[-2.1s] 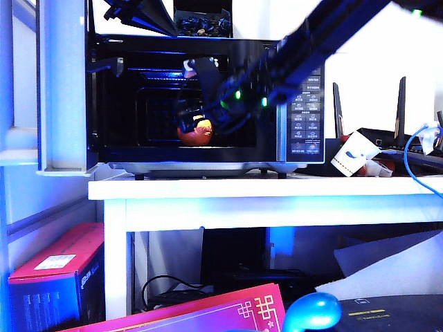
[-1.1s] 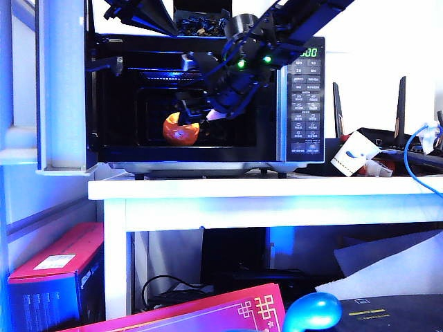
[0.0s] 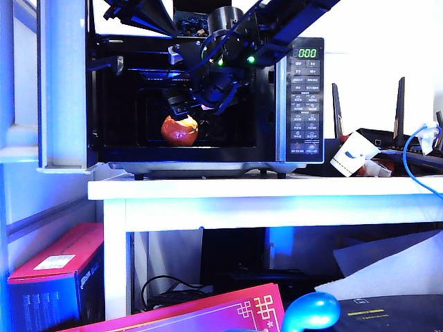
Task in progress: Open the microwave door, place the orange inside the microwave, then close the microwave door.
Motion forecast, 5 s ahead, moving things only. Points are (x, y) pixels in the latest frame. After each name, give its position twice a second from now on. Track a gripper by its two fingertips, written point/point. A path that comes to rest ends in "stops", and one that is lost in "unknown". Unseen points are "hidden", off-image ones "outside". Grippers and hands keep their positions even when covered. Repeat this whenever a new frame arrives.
orange: (179, 130) (177, 130) (175, 129) (165, 129) (154, 130) (157, 131) (150, 130) stops
black microwave door: (67, 86) (67, 86) (66, 86) (64, 86) (63, 86) (62, 86) (63, 86) (70, 86) (71, 86) (71, 86) (109, 85)
right gripper: (170, 116)/(198, 109) (172, 114)/(200, 111) (173, 113)/(202, 113) (169, 112)/(197, 111) (168, 116)/(195, 118) (170, 118)/(198, 120) (178, 111)/(205, 113) (183, 68)/(209, 73) (184, 30)/(204, 36) outside outside

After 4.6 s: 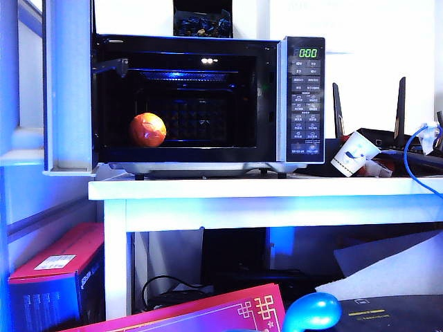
black microwave door: (71, 86) (114, 85) (157, 85) (182, 87) (185, 92) (185, 95) stops
left gripper: outside outside (150, 4)/(154, 1) (163, 15)/(167, 11) (181, 41)/(185, 36) (193, 49)/(197, 45) (195, 52)/(199, 48) outside outside outside outside

